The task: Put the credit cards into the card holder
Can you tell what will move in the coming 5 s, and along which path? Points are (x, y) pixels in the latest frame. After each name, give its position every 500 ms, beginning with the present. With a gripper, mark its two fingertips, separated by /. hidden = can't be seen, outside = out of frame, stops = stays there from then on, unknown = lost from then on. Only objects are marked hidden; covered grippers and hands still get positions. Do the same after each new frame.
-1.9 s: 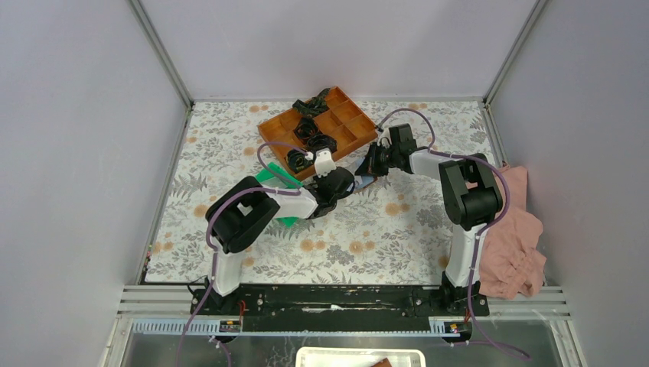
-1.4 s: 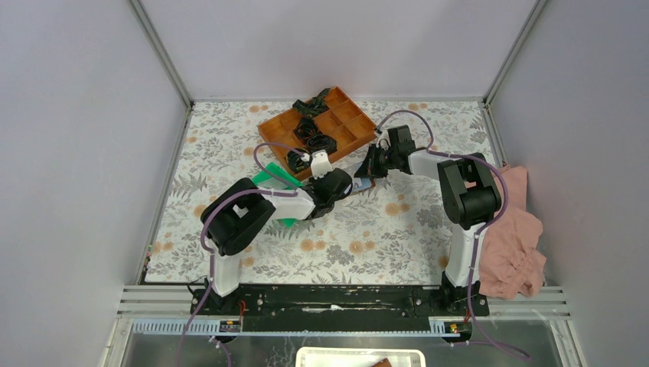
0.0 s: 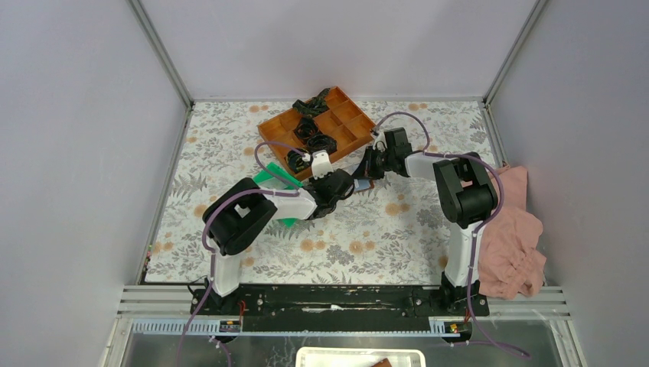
robot's left gripper: (329, 186)/(329, 186) (329, 186)/(329, 186) (327, 185)/(327, 185) (326, 186)/(326, 186) (326, 187)/(326, 187) (320, 191)/(324, 190) stops
robot's right gripper: (353, 177)/(353, 177) (351, 180)/(351, 180) (347, 179)/(347, 179) (347, 178)/(347, 178) (347, 177)/(347, 177) (345, 178)/(345, 178) (345, 179)/(345, 179) (345, 179)/(345, 179) (344, 179)/(344, 179) (340, 180)/(340, 180) (336, 180)/(338, 181)

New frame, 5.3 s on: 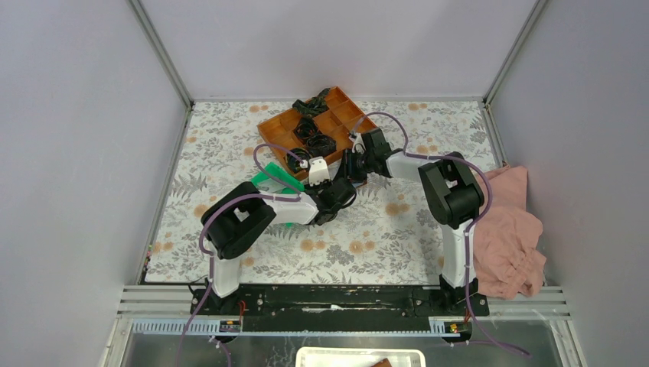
robot's left gripper: (319, 192)/(319, 192) (319, 193)/(319, 192) (319, 192)/(319, 192) (319, 192)/(319, 192) (319, 192)/(319, 192) (319, 192)/(319, 192) (319, 192)/(319, 192) (319, 192)/(319, 192) (315, 192)/(319, 191) (309, 196)/(319, 194) (320, 186)/(331, 185)
robot's right gripper: (334, 182)/(339, 182) (336, 182)/(341, 183) (341, 179)/(346, 179) (346, 178)/(346, 178) (343, 178)/(343, 178) (338, 178)/(338, 178) (337, 178)/(337, 178) (336, 178)/(336, 178) (337, 178)/(338, 178) (343, 180)/(345, 180) (342, 171)/(344, 171)

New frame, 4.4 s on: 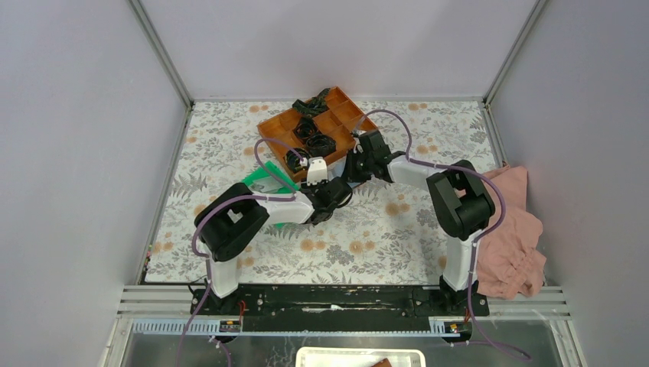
robot's left gripper: (310, 195)/(318, 193) (316, 191)/(328, 190) (316, 182)/(329, 181) (300, 180)/(314, 177) (288, 184)/(302, 180) (257, 198)/(272, 186) (247, 208)/(258, 192) (238, 212)/(243, 194) (234, 211)/(236, 194) (235, 209)/(237, 193) (237, 207)/(238, 191)
robot's right gripper: (341, 179)/(343, 179) (344, 177)/(346, 177) (335, 163)/(337, 163) (335, 168)/(337, 168) (341, 167)/(343, 167) (311, 174)/(316, 172) (289, 179)/(294, 176) (266, 183)/(273, 177) (258, 187)/(267, 178) stops

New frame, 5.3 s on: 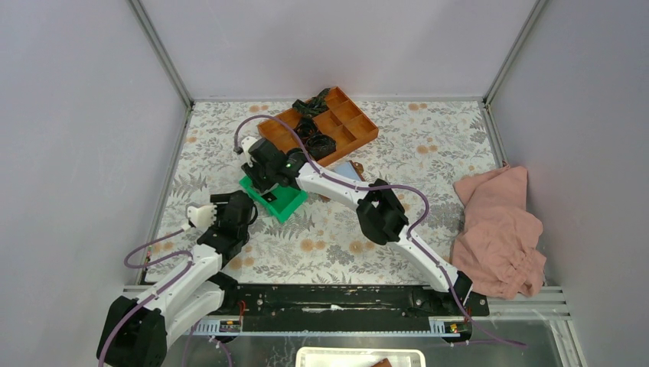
robot's right gripper: (256, 185)/(260, 180) (257, 185)/(261, 181) (257, 184)/(261, 181) (258, 184)/(262, 180) (258, 185)/(263, 181) (259, 186)/(267, 179) (263, 184)/(268, 180) (265, 183)/(269, 179) (267, 179)/(270, 177) (269, 169)/(271, 168) (271, 168)/(273, 166)

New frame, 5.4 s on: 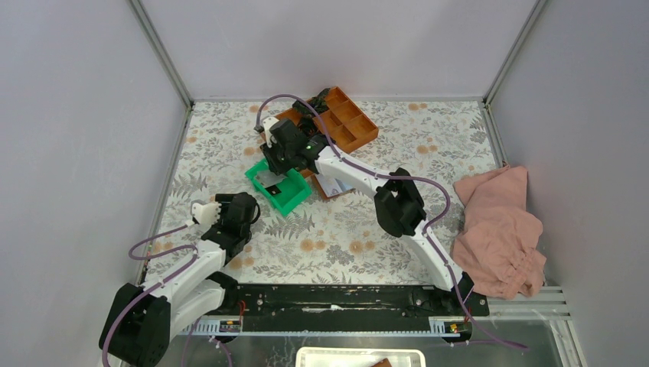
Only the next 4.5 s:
grey credit card: (269, 179) (269, 179) (269, 179) (273, 183) (282, 189) stops
robot's right gripper: (271, 168)/(276, 165) (272, 177)/(281, 169) (275, 183)/(284, 174) (274, 181)/(283, 172) (264, 164)/(272, 156) (278, 185)/(286, 176) (268, 177)/(278, 167) (263, 181)/(273, 170) (259, 181)/(270, 171) (262, 179)/(266, 175)

